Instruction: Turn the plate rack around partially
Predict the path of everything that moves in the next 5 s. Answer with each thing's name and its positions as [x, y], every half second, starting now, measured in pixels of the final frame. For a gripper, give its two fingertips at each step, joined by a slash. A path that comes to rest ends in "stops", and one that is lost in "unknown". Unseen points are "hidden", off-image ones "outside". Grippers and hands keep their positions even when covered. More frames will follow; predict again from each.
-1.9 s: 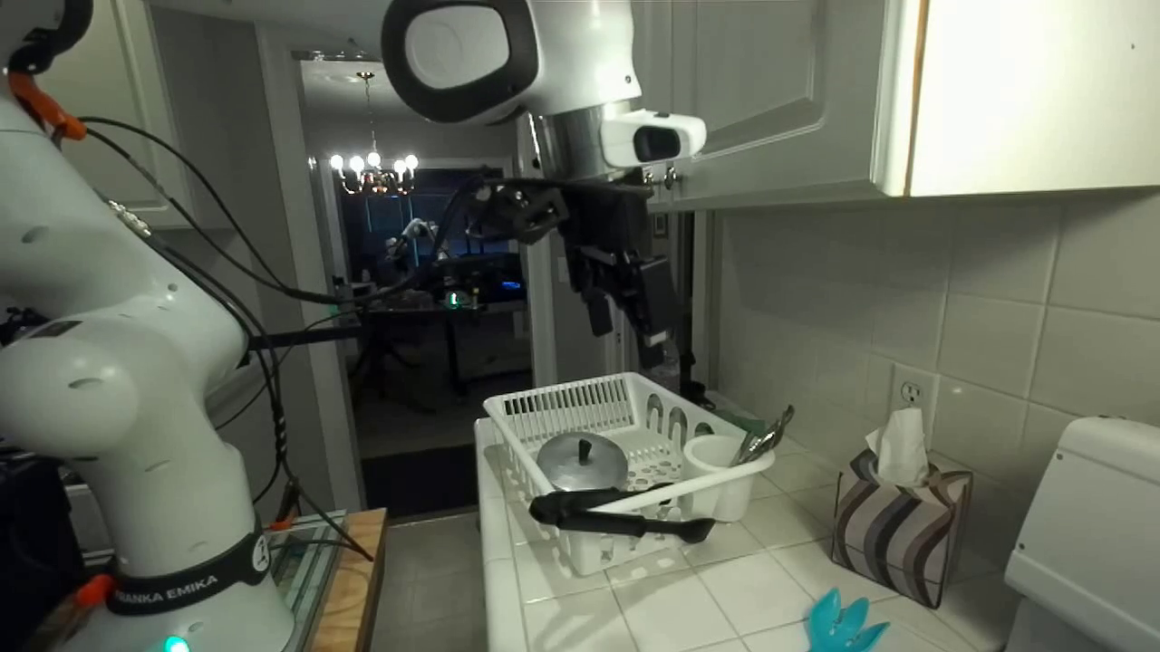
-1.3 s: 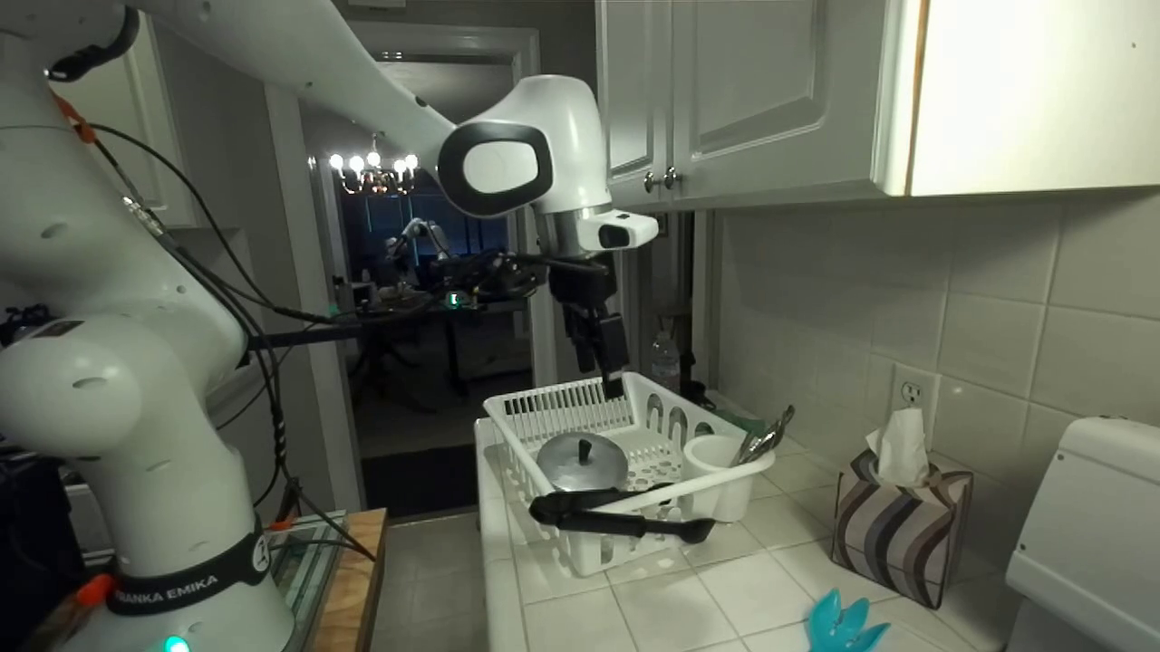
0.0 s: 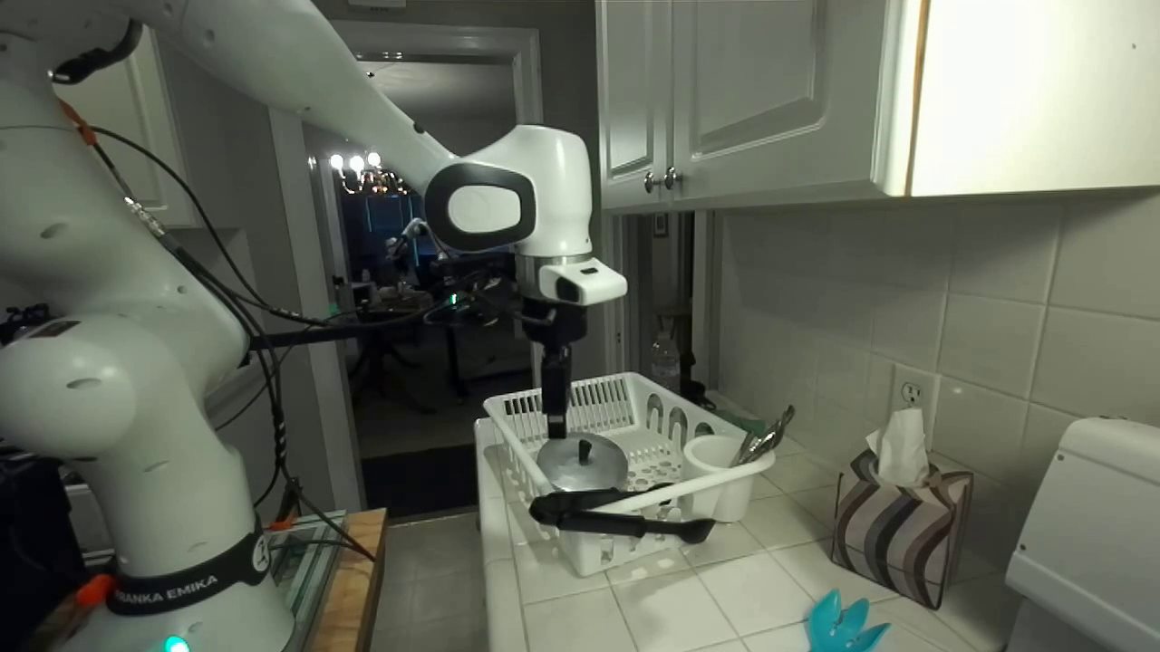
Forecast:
white plastic dish rack: [622, 471] [622, 471] [622, 471] [622, 471] [622, 471] [622, 471] [617, 470] [609, 470] [602, 469] [585, 472] [585, 476]
black kitchen tongs: [616, 514] [616, 514] [616, 514] [616, 514] [616, 514] [616, 514] [627, 512] [643, 509] [660, 505] [687, 493] [716, 474]
metal pot lid with black knob: [582, 464] [582, 464] [582, 464] [582, 464] [582, 464] [582, 464] [580, 465] [577, 468] [575, 471] [566, 479] [572, 487]
white cutlery cup with utensils: [723, 471] [723, 471] [723, 471] [723, 471] [723, 471] [723, 471] [720, 466] [715, 458] [710, 451] [694, 439] [677, 428]
gripper: [559, 437]/[564, 405] [544, 451]/[550, 419] [557, 468]/[560, 434] [551, 483]/[557, 449] [541, 482]/[552, 451] [535, 485]/[550, 458] [530, 493]/[548, 467] [539, 491]/[551, 475] [558, 495]/[566, 484] [592, 507]/[594, 498] [641, 502]/[639, 495]

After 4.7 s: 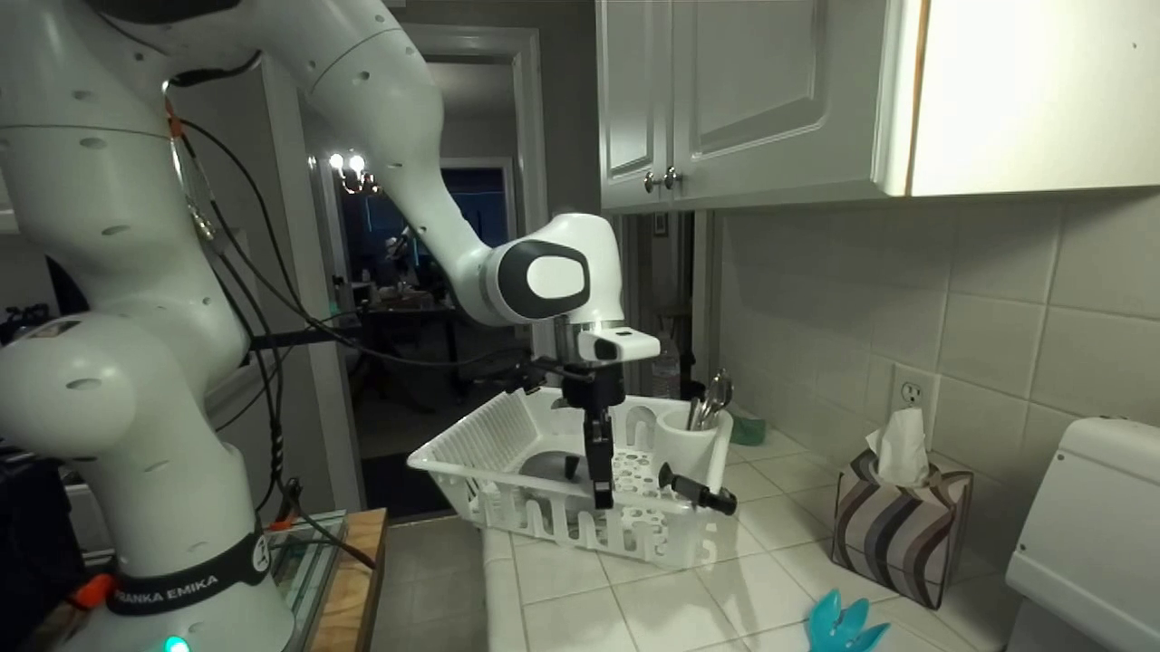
white plastic dish rack: [580, 473] [587, 478] [596, 476] [605, 474] [613, 471] [619, 471] stops
black kitchen tongs: [696, 489] [727, 467] [734, 461] [739, 455] [744, 449] stops
metal pot lid with black knob: [564, 482] [576, 490] [583, 488] [589, 485] [596, 482] [602, 482] stops
white cutlery cup with utensils: [689, 435] [672, 424] [671, 421] stops
gripper: [606, 507]/[606, 498] [660, 497]/[656, 491] [697, 478]/[691, 474] [692, 482]/[686, 477] [697, 478]/[690, 474] [706, 478]/[699, 473] [711, 473]/[703, 468] [714, 455]/[698, 446] [697, 418]/[679, 401] [643, 407]/[635, 391] [619, 368]/[614, 355]

